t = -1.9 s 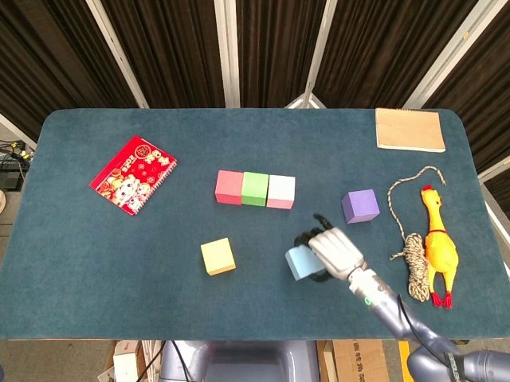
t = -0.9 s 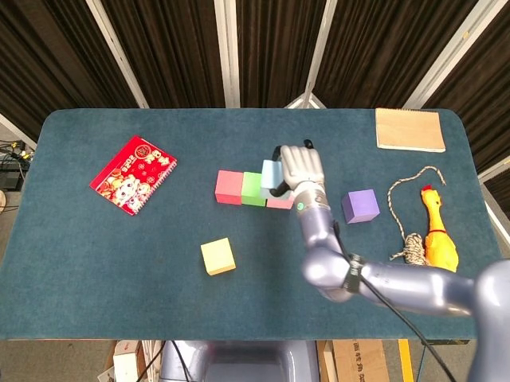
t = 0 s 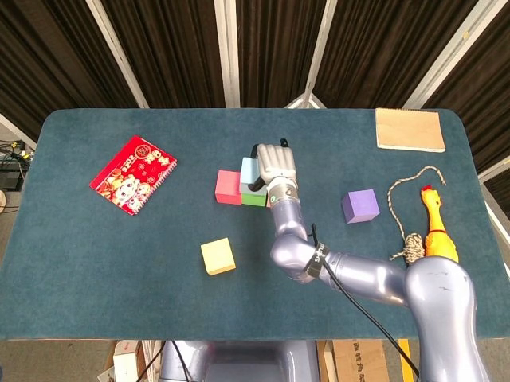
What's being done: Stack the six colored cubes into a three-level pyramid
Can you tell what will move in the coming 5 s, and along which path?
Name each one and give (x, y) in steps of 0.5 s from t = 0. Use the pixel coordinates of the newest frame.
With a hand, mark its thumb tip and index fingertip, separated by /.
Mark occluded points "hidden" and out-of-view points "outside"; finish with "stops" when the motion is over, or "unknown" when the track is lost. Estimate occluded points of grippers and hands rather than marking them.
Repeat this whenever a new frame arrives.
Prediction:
light blue cube: (254, 177) (248, 175) (242, 176) (238, 177) stops
right robot hand: (249, 186)/(253, 158) (243, 184)/(246, 156) (236, 185)/(240, 158) (233, 187)/(236, 160) (232, 188)/(234, 160) (233, 188)/(235, 161) (233, 187)/(235, 159) (233, 188)/(234, 156) (232, 192)/(232, 152) (230, 192)/(229, 148) (235, 188)/(233, 140)

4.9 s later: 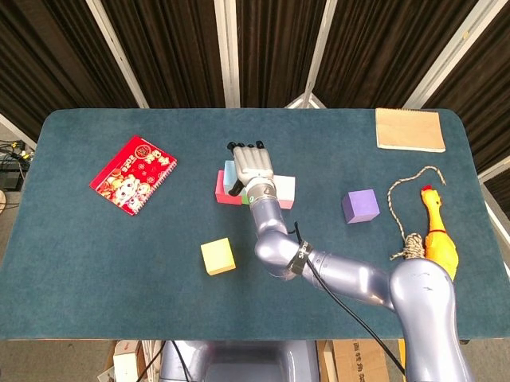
right robot hand: (230, 193)/(229, 147) (248, 175)/(246, 121) (341, 197)/(337, 142) (371, 227)/(363, 178) (371, 223)/(362, 178) (367, 222)/(357, 178) (363, 222)/(353, 180) (361, 218)/(355, 187) (360, 216)/(355, 188) (359, 215)/(354, 188) (358, 211)/(354, 183)

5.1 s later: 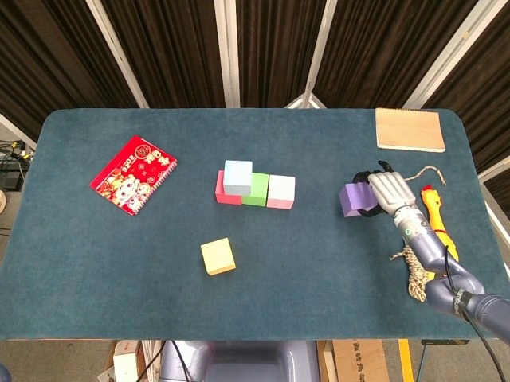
purple cube: (358, 199) (333, 183) (303, 174) (284, 178) (275, 180) (267, 179) stops
right robot hand: (358, 210)/(354, 182) (333, 194)/(330, 163) (300, 185)/(300, 154) (279, 188)/(282, 159) (269, 191)/(272, 161) (262, 190)/(265, 161) stops

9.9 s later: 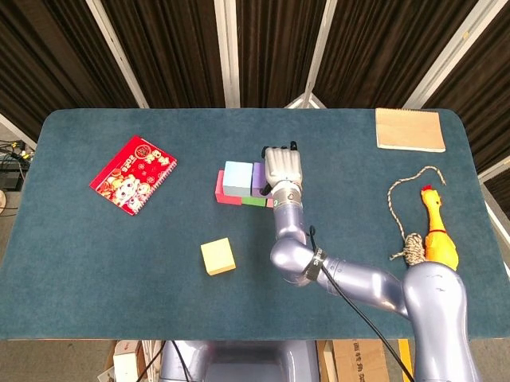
yellow cube: (218, 256) (218, 256) (218, 256) (218, 256) (218, 256) (218, 256) (218, 256) (218, 256) (218, 255) (219, 254) (225, 249)
right robot hand: (261, 192)/(263, 155) (258, 198)/(259, 159) (275, 217)/(269, 169) (276, 262)/(266, 215) (264, 282)/(251, 233) (244, 282)/(230, 230) (232, 279)/(218, 228) (227, 278)/(214, 233) (222, 271)/(214, 235) (220, 266)/(214, 236) (226, 261)/(221, 231)

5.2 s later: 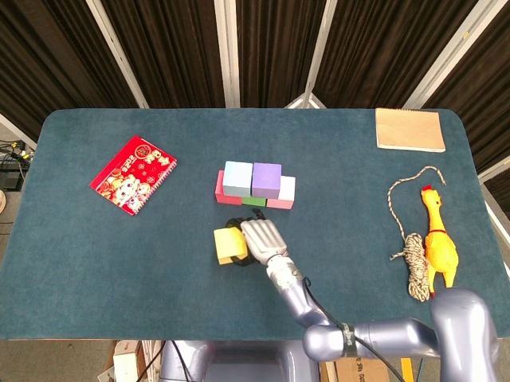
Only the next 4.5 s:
yellow cube: (230, 245) (284, 234) (308, 209) (303, 181) (262, 162) (253, 163) (249, 166) (243, 169) stops
right robot hand: (232, 258)/(226, 227) (284, 249)/(280, 215) (306, 224)/(304, 190) (302, 196)/(303, 161) (259, 174)/(265, 139) (250, 175)/(256, 142) (246, 177)/(251, 146) (241, 180)/(245, 149) stops

